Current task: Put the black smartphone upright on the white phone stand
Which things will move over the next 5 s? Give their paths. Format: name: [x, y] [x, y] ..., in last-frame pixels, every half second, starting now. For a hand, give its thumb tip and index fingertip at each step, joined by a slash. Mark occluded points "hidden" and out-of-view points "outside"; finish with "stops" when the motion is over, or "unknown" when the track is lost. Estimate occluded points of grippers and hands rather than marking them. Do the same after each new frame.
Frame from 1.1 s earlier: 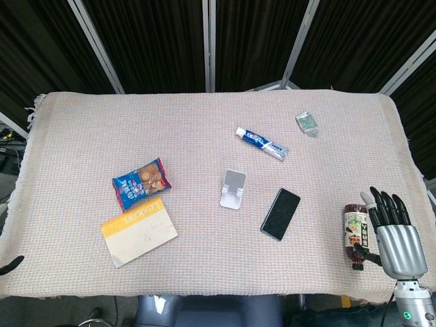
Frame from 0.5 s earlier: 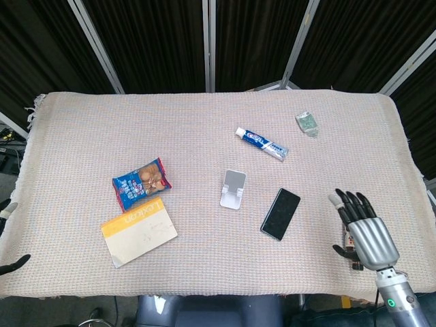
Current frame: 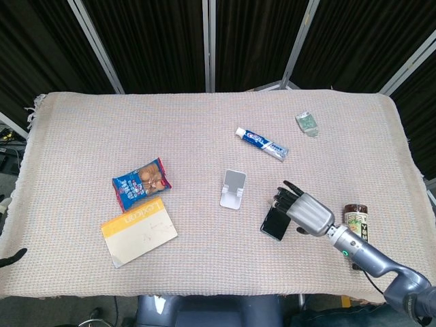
black smartphone: [280, 214] [280, 214] [280, 214] [278, 209] [271, 186] [251, 167] [237, 167] [237, 171] stops
right robot hand: [298, 230]/[274, 204] [289, 227]/[262, 215] [288, 224]/[263, 215] [286, 221]/[262, 211] [280, 199]/[254, 193] [263, 171]/[238, 170] [250, 170]/[225, 168] [249, 174]/[224, 173] [250, 176]/[225, 175] [248, 179]/[224, 177] [253, 178]/[225, 179]

